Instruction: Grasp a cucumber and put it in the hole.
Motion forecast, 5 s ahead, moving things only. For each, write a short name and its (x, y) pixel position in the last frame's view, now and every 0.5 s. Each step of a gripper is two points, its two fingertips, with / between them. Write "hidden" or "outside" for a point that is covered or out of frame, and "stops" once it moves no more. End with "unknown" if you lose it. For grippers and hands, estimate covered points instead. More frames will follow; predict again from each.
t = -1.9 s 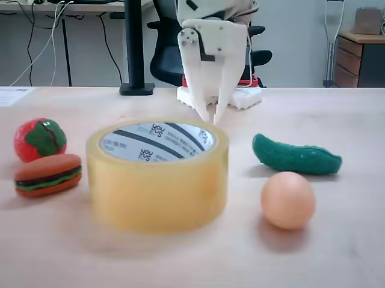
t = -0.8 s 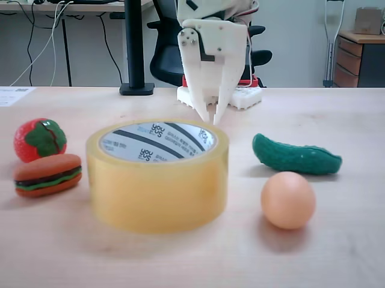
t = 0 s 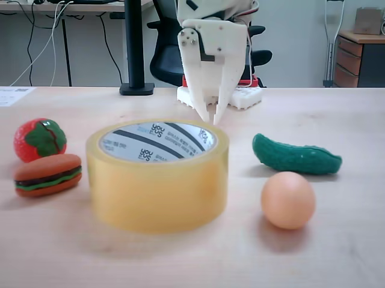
white robot gripper: (206, 121)/(215, 124) (207, 121)/(216, 125) (207, 104)/(217, 107) (217, 62)/(226, 66) (245, 57)/(250, 60) (276, 81)/(276, 81) (296, 99)/(292, 98) (305, 115)/(286, 119) (294, 156)/(275, 147) (292, 176)/(277, 157) (293, 178)/(283, 161)

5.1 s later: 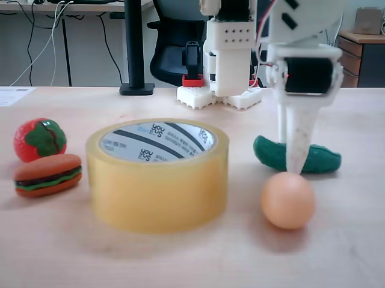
green toy cucumber: (296, 157) (292, 123) (287, 89) (276, 57) (236, 31) (203, 20) (181, 32) (172, 104) (173, 148) stops
white robot gripper: (294, 178)/(285, 162) (303, 147)/(295, 131) (313, 115)/(306, 100) (321, 91)/(315, 75) outside outside (152, 27)/(176, 30) (128, 11)/(175, 27) (113, 10)/(182, 31) (117, 26)/(196, 41) (131, 47)/(206, 57)

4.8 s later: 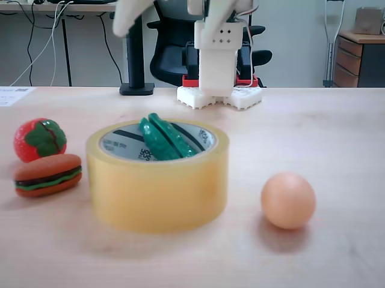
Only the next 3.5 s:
white robot gripper: (119, 35)/(204, 46) (149, 65)/(209, 73) (180, 95)/(213, 100) (205, 119)/(218, 122) (209, 122)/(219, 125) stops

